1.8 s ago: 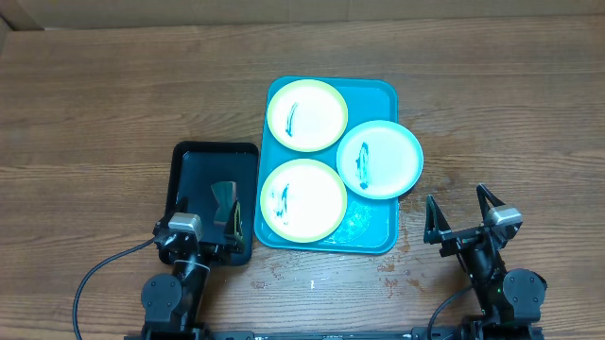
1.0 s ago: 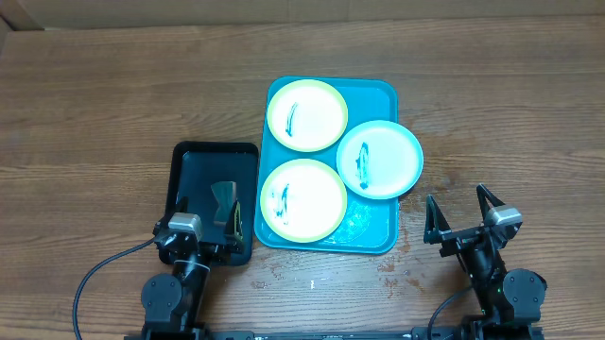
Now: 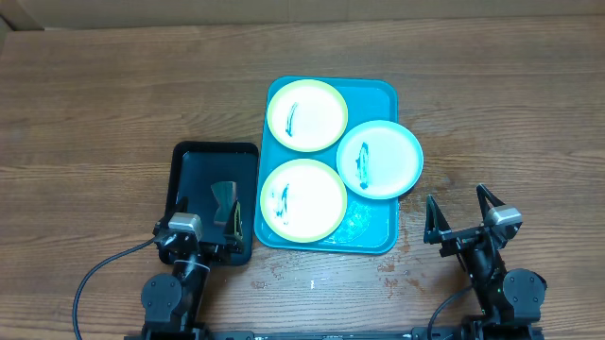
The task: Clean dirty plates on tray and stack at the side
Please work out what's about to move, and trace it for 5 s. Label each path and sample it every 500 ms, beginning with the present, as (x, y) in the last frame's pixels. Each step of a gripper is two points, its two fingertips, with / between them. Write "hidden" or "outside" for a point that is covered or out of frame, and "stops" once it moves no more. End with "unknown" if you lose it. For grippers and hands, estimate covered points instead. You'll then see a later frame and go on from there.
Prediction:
green sponge: (224, 202) (224, 202) (224, 202) (224, 202) (224, 202) (224, 202) (226, 207) (228, 197) (233, 208) (233, 210) (269, 192)
black water tray: (210, 203) (210, 203) (210, 203) (210, 203) (210, 203) (210, 203) (210, 204) (210, 205) (210, 211) (208, 221) (207, 225)
robot's left gripper: (188, 199)/(235, 203) (187, 199)/(235, 203) (186, 186)/(236, 197) (182, 177)/(234, 184) (201, 187)/(248, 184) (212, 205)/(232, 199) (226, 207)/(226, 207) (227, 189)/(227, 189) (234, 203)/(234, 203) (241, 202)/(241, 202) (257, 166)/(257, 166)
robot's right gripper: (429, 196)/(477, 186) (429, 196)/(477, 186) (423, 201)/(470, 181) (442, 167)/(493, 156) (391, 161)/(429, 165) (342, 209)/(383, 211) (343, 199)/(378, 203) (350, 207)/(371, 211) (347, 204)/(367, 211) (337, 209)/(357, 216) (343, 204)/(343, 204)

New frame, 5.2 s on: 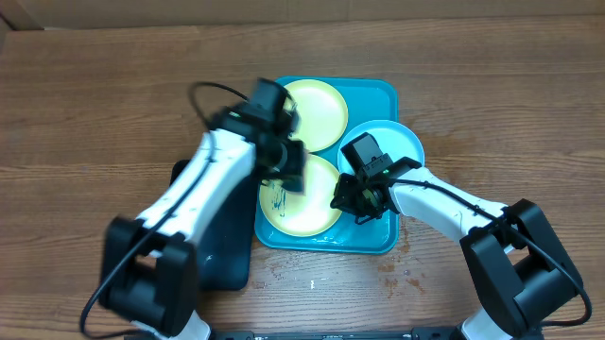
green sponge: (292, 179) (299, 201) (312, 198) (325, 194) (302, 204) (278, 198) (293, 196) (323, 195) (274, 192) (308, 178) (313, 188)
robot's left gripper: (293, 171)/(293, 171) (297, 197)/(297, 197) (268, 189)/(268, 189) (334, 189)/(334, 189) (302, 203)/(302, 203) (261, 193)/(262, 193) (312, 195)/(313, 195) (322, 188)/(322, 188) (272, 184)/(272, 184) (313, 171)/(313, 171) (306, 177)/(306, 177)

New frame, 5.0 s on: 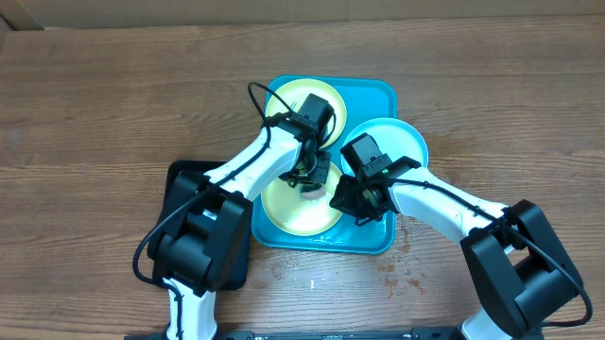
yellow plate: (302, 195) (302, 195) (303, 195) (321, 195) (266, 194) (210, 194) (207, 205) (203, 217) (206, 216) stops
green sponge: (313, 188) (275, 193) (233, 181) (227, 224) hidden hidden hidden hidden hidden hidden hidden
robot's left gripper: (306, 177)/(306, 177) (280, 184)/(280, 184) (229, 172)/(229, 172) (209, 212)/(236, 208) (160, 174)/(214, 155) (113, 185)/(177, 164) (103, 203)/(168, 181) stops
robot's right gripper: (345, 208)/(345, 208) (345, 208)/(345, 208) (346, 209)/(346, 209) (365, 196)/(365, 196) (315, 170)/(315, 170) (263, 184)/(263, 184) (247, 202)/(247, 202) (243, 209)/(243, 209) (246, 205)/(247, 205) stops

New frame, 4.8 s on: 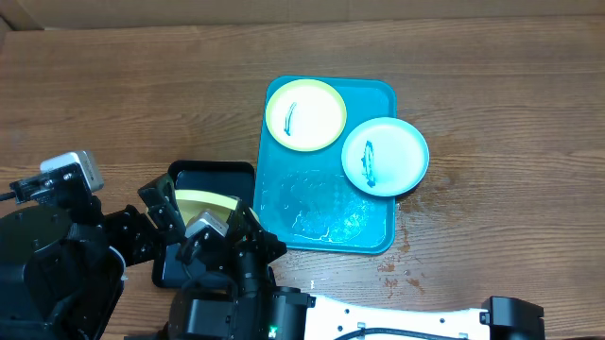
yellow plate: (210, 215) (210, 213) (263, 166) (422, 131) (485, 154) (465, 177) stops
light blue plate: (385, 157) (385, 157) (385, 157) (385, 157) (385, 157) (385, 157) (383, 156) (375, 155) (337, 184) (321, 195) (321, 195)
robot's left gripper: (103, 202)/(168, 180) (103, 202)/(168, 180) (103, 202)/(168, 180) (103, 202)/(168, 180) (103, 202)/(168, 180) (102, 203)/(167, 180) (102, 203)/(167, 180) (102, 203)/(167, 180) (135, 205)/(196, 190) (190, 212)/(224, 202) (228, 215)/(239, 213)
robot's right gripper: (247, 205)/(247, 205) (248, 203)/(249, 203) (306, 173)/(306, 173) (499, 123)/(499, 123) (510, 206)/(510, 206) (449, 171)/(484, 193) (423, 155)/(435, 159) (414, 164)/(415, 164) (363, 191)/(373, 192) (364, 167)/(383, 169) (363, 174)/(382, 176)

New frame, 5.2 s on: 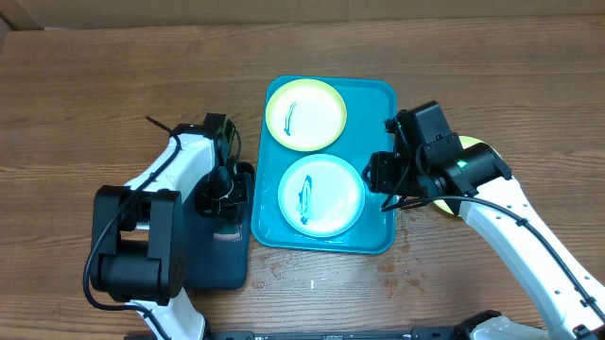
green sponge: (227, 218) (227, 218) (228, 216) (228, 196) (236, 210) (248, 152) (285, 180) (312, 201) (300, 192) (327, 220) (290, 205)
robot's left gripper: (232, 218)/(233, 218) (218, 207)/(240, 203) (230, 223)/(230, 223) (230, 193)/(230, 193) (238, 210)/(238, 210) (253, 145)/(254, 145) (314, 173)/(314, 173) (311, 200)/(312, 200) (303, 188)/(303, 188) (329, 220)/(329, 220) (280, 201)/(280, 201)
robot's right gripper: (364, 176)/(382, 178) (365, 177)/(382, 178) (365, 177)/(382, 178) (365, 177)/(382, 178) (366, 176)/(384, 177) (371, 182)/(388, 184) (364, 199)/(370, 199) (363, 201)/(363, 201) stops

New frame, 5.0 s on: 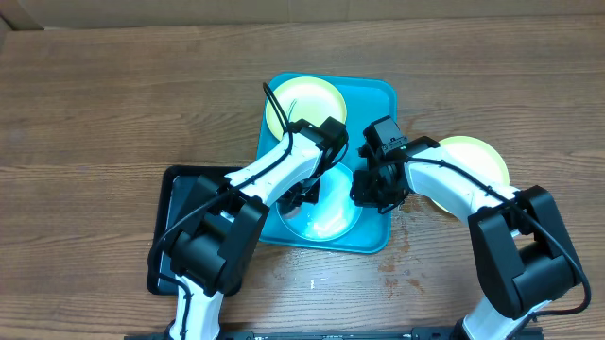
light blue plate: (320, 199) (321, 197) (322, 197) (322, 198) (320, 199) (320, 201) (302, 194) (245, 187) (186, 203) (186, 211) (189, 215)
green sponge: (290, 205) (329, 197) (311, 194) (290, 193) (272, 186) (237, 196) (218, 222) (220, 222) hidden hidden hidden
robot's left gripper: (280, 201)/(280, 201) (328, 184)/(328, 184) (318, 199)/(319, 199) (290, 188)/(290, 188) (271, 182)/(271, 182) (208, 175)/(208, 175) (190, 215)/(228, 206) (131, 174)/(189, 150) (110, 200)/(174, 178) stops
robot's right gripper: (361, 202)/(362, 202) (363, 203)/(363, 203) (364, 203)/(364, 203) (364, 202)/(364, 202) (360, 203)/(360, 203) (361, 203)/(361, 203) (367, 203)/(367, 203) (277, 169)/(277, 169) (240, 189)/(241, 188) (233, 207)/(233, 207) (234, 206)/(234, 206)

